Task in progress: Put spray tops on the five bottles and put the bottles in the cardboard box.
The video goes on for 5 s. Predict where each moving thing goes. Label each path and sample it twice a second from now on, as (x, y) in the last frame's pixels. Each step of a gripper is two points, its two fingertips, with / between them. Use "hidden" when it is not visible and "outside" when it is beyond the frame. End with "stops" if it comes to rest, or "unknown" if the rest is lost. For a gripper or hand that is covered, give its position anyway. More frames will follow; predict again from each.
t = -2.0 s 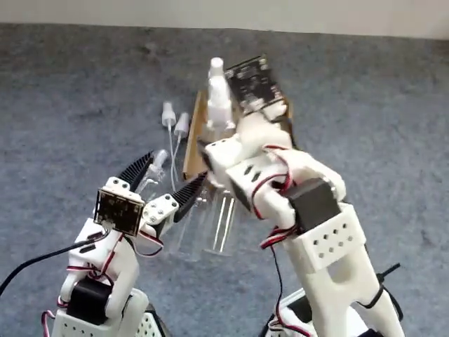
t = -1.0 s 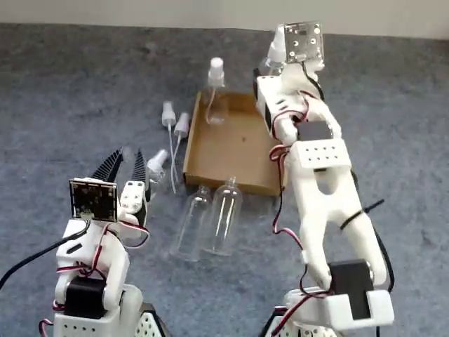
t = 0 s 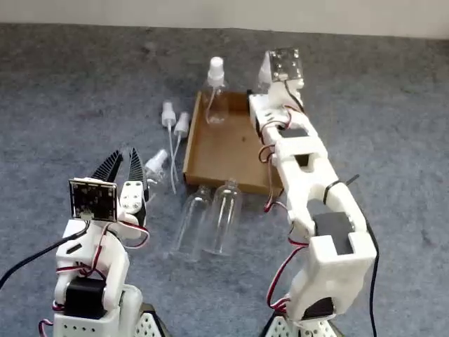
clear bottle with spray top: (265, 88) (265, 90) (266, 95) (267, 98) stops
left gripper: (119, 150)/(133, 147) (119, 150)/(133, 147) (119, 150)/(133, 147) (119, 150)/(133, 148) (120, 150)/(134, 148) (121, 151)/(135, 149) (116, 156)/(130, 154) (100, 176)/(114, 173) (100, 177)/(114, 174) (101, 180)/(115, 178) (103, 183)/(117, 181)
right gripper: (249, 91)/(278, 88) (249, 89)/(279, 88) (250, 92)/(280, 90) (250, 93)/(290, 91) (254, 95)/(297, 94) (258, 98)/(304, 96) (214, 187)/(256, 175) (197, 220)/(238, 206) (214, 223)/(250, 211) (259, 216)/(292, 207) (303, 209)/(334, 203)

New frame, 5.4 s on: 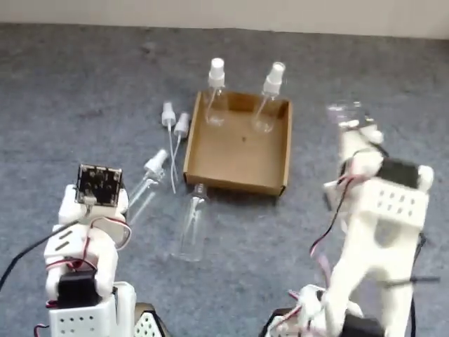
white spray top: (151, 171) (151, 171) (151, 171) (151, 171) (149, 173) (125, 123) (124, 176) (125, 203) (126, 207) (126, 207) (112, 200)
left gripper: (104, 185)/(118, 184) (102, 144)/(116, 144) (139, 157)/(153, 162) (146, 161)/(164, 168) (146, 165)/(159, 171) (122, 115)/(135, 120) (120, 161)/(134, 166) (121, 186)/(136, 191) (123, 190)/(137, 195) (123, 190)/(137, 195) (108, 161)/(126, 162)
right gripper: (338, 204)/(368, 200) (347, 217)/(375, 203) (348, 218)/(375, 204) (348, 218)/(375, 204) (348, 218)/(375, 204) (354, 220)/(382, 206) (347, 201)/(376, 189) (345, 196)/(377, 186) (346, 198)/(377, 189) (347, 200)/(375, 190) (343, 145)/(375, 140)

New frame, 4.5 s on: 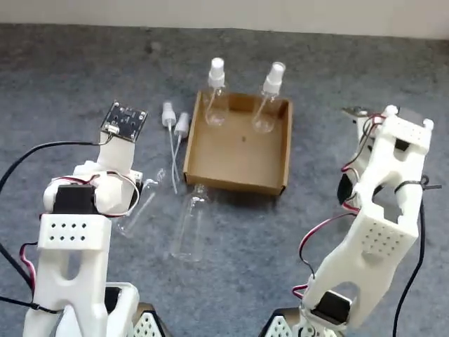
clear plastic bottle: hidden hidden hidden (178, 207) (173, 209) (173, 209) (177, 208) (194, 203) (204, 196) (214, 184) (217, 149)
white spray top: (126, 207) (112, 200) (87, 165) (83, 142) (97, 140) (105, 145) (138, 155) (169, 163) (183, 163) (196, 151) (202, 113)
left gripper: (123, 190)/(137, 195) (108, 161)/(126, 162) (66, 147)/(93, 135) (55, 134)/(86, 117) (75, 130)/(103, 115) (84, 135)/(113, 123) (121, 146)/(148, 140) (151, 155)/(177, 153) (167, 155)/(192, 155) (162, 156)/(200, 160) (154, 160)/(204, 167)
right gripper: (347, 200)/(375, 190) (343, 145)/(375, 140) (233, 191)/(260, 172) (164, 220)/(188, 192) (159, 223)/(183, 194) (159, 223)/(183, 194) (161, 221)/(184, 191) (171, 211)/(191, 178) (184, 204)/(202, 171) (193, 189)/(214, 157) (195, 151)/(223, 127)

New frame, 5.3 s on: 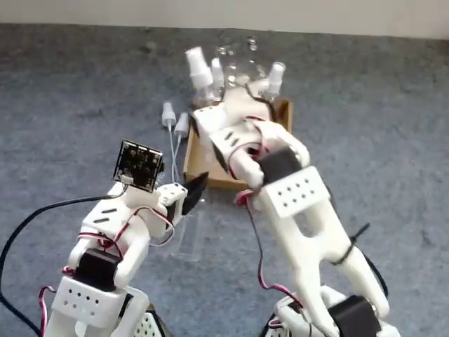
clear plastic bottle: (212, 110) (223, 118) (234, 125) (230, 126) (222, 126) (213, 134) stops
white spray top: (201, 72) (215, 78) (229, 84) (225, 89) (215, 94) (203, 103) (203, 99) (205, 99) (208, 102) (209, 103) hidden
left gripper: (161, 163)/(208, 172) (155, 159)/(208, 168) (150, 155)/(207, 163) (123, 159)/(177, 162) (91, 165)/(139, 161) stops
right gripper: (191, 114)/(225, 100) (203, 117)/(238, 100) (214, 121)/(251, 99) (211, 115)/(245, 101) (203, 107)/(234, 103) (191, 117)/(223, 109) (191, 113)/(225, 105) (192, 111)/(230, 103) (190, 106)/(233, 101) (188, 97)/(235, 91) (184, 106)/(232, 95)

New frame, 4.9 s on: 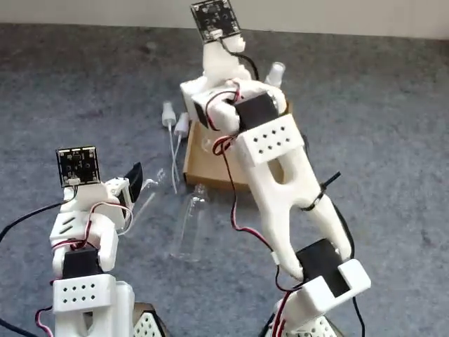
clear plastic bottle: (192, 225) (192, 225) (192, 225) (192, 225) (191, 225) (188, 227) (194, 231) (205, 235) (257, 227) (350, 194) (366, 194)
left gripper: (91, 165)/(139, 161) (91, 165)/(139, 161) (91, 165)/(139, 161) (91, 164)/(139, 160) (91, 164)/(139, 160) (91, 164)/(139, 160) (91, 164)/(139, 160) (91, 164)/(139, 160) (91, 166)/(140, 162) (98, 127)/(147, 124) (127, 96)/(168, 96)
right gripper: (189, 91)/(237, 82) (167, 163)/(210, 147) (162, 208)/(202, 189) (168, 224)/(206, 206) (169, 225)/(206, 209) (170, 224)/(203, 212) (177, 230)/(206, 217) (189, 241)/(215, 222) (237, 226)/(266, 209) (330, 201)/(361, 185) (346, 204)/(376, 187)

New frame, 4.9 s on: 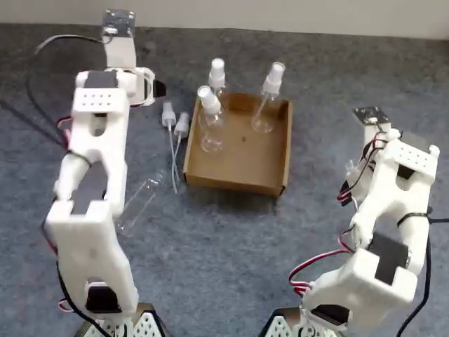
clear plastic bottle: (366, 192) (363, 199) (368, 203) (373, 203) (377, 201) hidden hidden hidden (371, 200) stops
white spray top: (170, 126) (168, 128) (153, 128) (144, 117) (133, 112) (136, 132) (147, 156) (157, 150) (167, 144) (168, 143) (164, 146)
left gripper: (122, 92)/(165, 91) (148, 114)/(181, 119) (147, 118)/(160, 120) (140, 101)/(153, 104) (130, 94)/(145, 97) (130, 128)/(147, 132) (136, 170)/(155, 175) (134, 147)/(160, 150) (133, 124)/(165, 125) (142, 121)/(170, 122) (156, 132)/(174, 135)
right gripper: (347, 202)/(377, 185) (343, 210)/(373, 192) (347, 213)/(376, 194) (353, 214)/(382, 196) (359, 211)/(387, 195) (361, 204)/(390, 189) (361, 199)/(390, 185) (357, 203)/(387, 188) (354, 207)/(384, 191) stops

